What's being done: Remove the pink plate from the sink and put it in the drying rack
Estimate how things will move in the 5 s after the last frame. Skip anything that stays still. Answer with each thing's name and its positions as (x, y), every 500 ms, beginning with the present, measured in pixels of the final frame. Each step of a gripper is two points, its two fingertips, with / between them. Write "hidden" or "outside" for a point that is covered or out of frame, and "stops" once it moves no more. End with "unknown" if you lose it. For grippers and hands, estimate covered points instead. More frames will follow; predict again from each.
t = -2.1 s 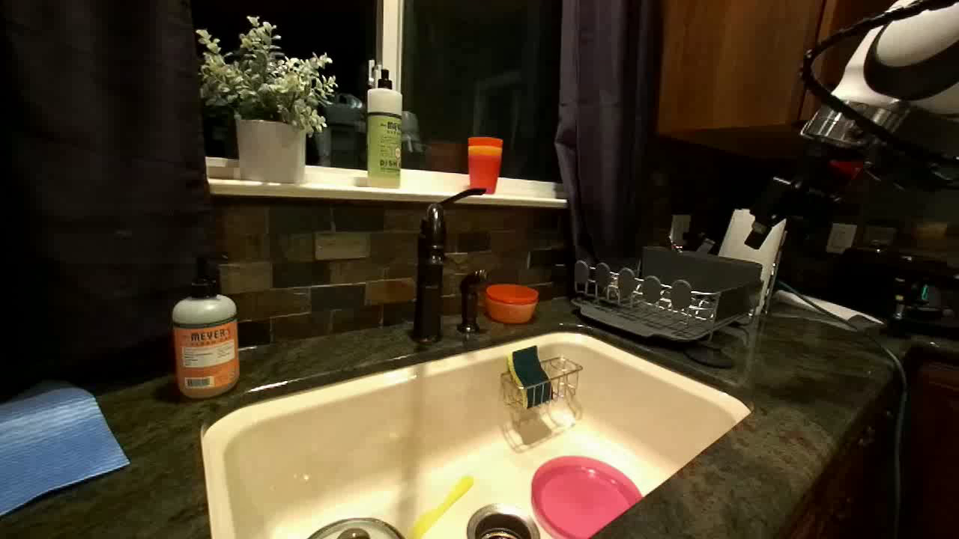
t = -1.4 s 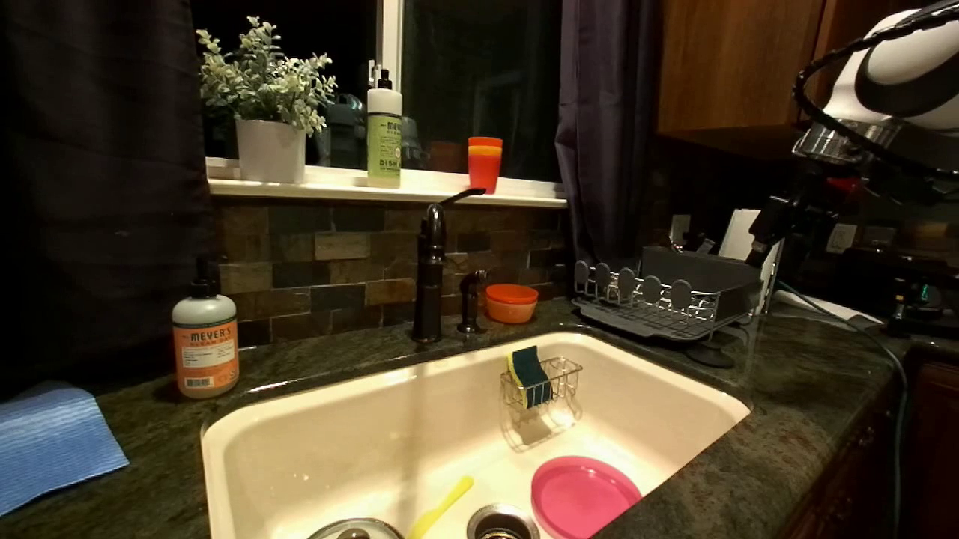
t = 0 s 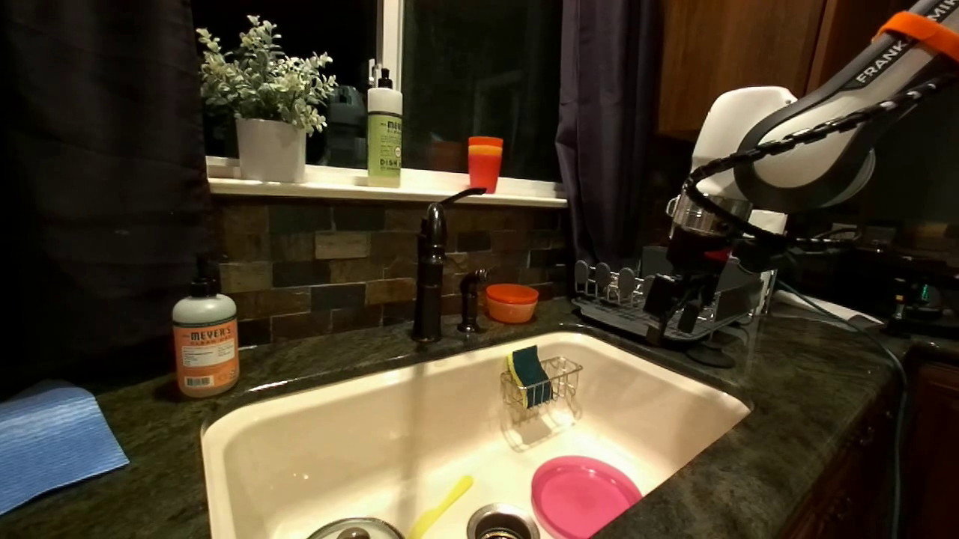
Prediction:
pink plate: (587, 502) (587, 502) (587, 502) (587, 502) (587, 502) (587, 502) (587, 502) (587, 502) (579, 501) (561, 497) (544, 493)
gripper: (683, 331)/(655, 341) (681, 330)/(652, 341) (643, 352)/(624, 368) (610, 384)/(598, 403) (607, 393)/(593, 411) (614, 421)/(595, 441) (614, 446)/(595, 468) (596, 450)/(576, 471) (581, 466)/(571, 476) (569, 465)/(567, 467) (567, 452)/(566, 453)

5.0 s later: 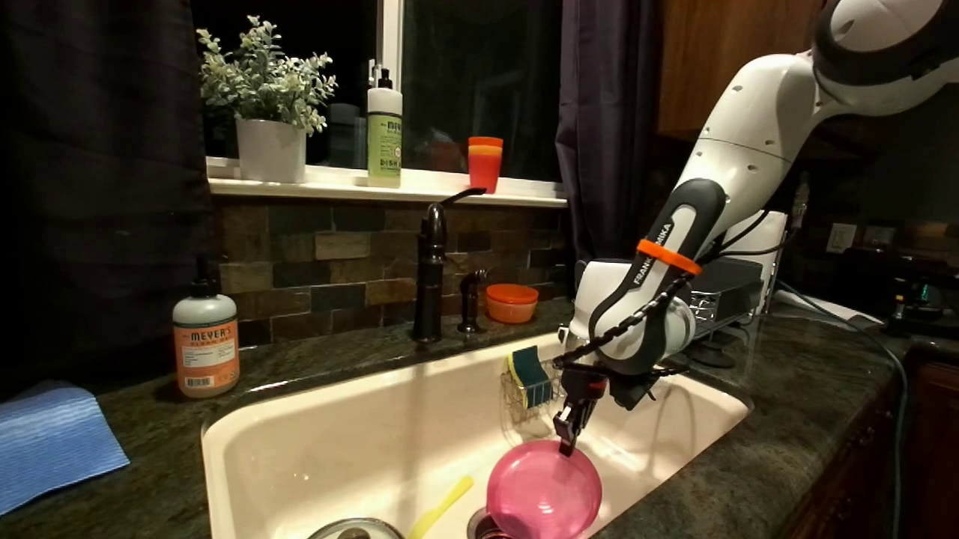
pink plate: (544, 493) (563, 461) (612, 419) (668, 350) (669, 325) (674, 292) (699, 231) (715, 206) (711, 211) (695, 224) (679, 237)
gripper: (567, 452)/(566, 453) (580, 419)/(579, 420) (621, 376)/(620, 376) (668, 295)/(668, 297) (665, 294)/(665, 295) (662, 240)/(662, 242) (685, 177)/(685, 179) (704, 150)/(704, 151) (703, 166)/(703, 168) (695, 177)/(695, 178) (679, 190)/(679, 191)

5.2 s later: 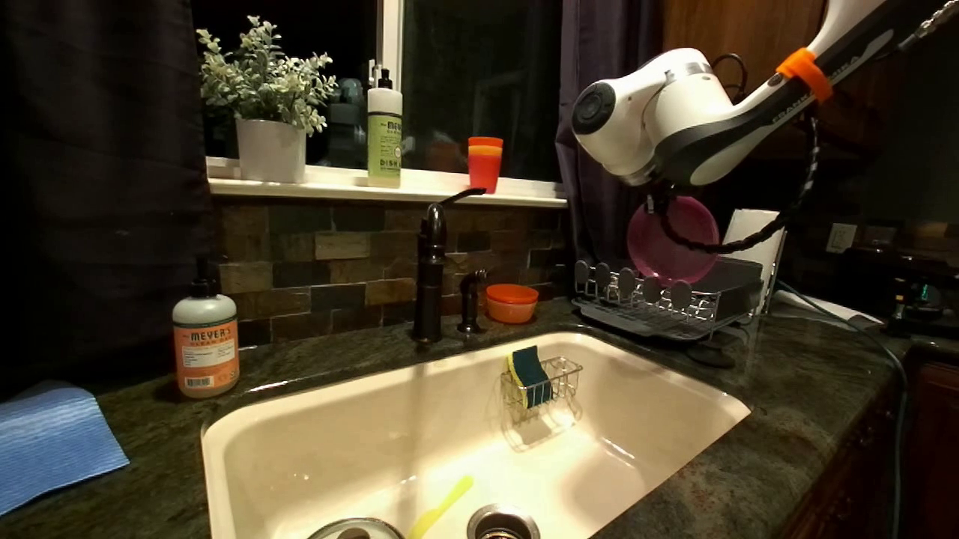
pink plate: (673, 243) (664, 250) stops
gripper: (672, 194)/(672, 196) (664, 203)/(663, 205) (664, 204)/(663, 205) (665, 205)/(664, 206) (666, 206)/(665, 208) (663, 216)/(659, 232) (662, 227)/(653, 264) (661, 222)/(650, 261) (656, 214)/(644, 253) (651, 206)/(637, 245) (650, 188)/(630, 225)

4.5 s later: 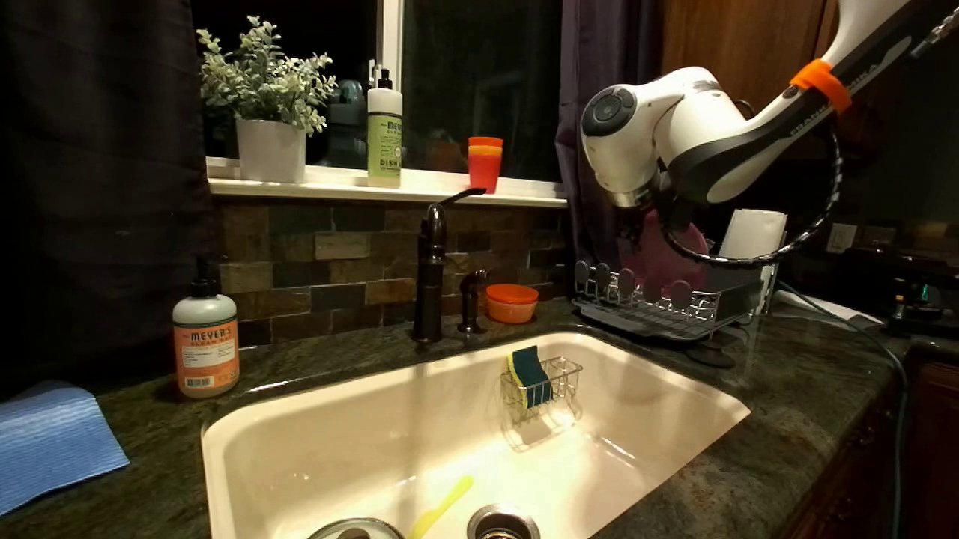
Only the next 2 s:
gripper: (651, 207)/(637, 246) (650, 189)/(630, 226) (669, 172)/(639, 205) (694, 143)/(656, 166) (721, 133)/(681, 146)

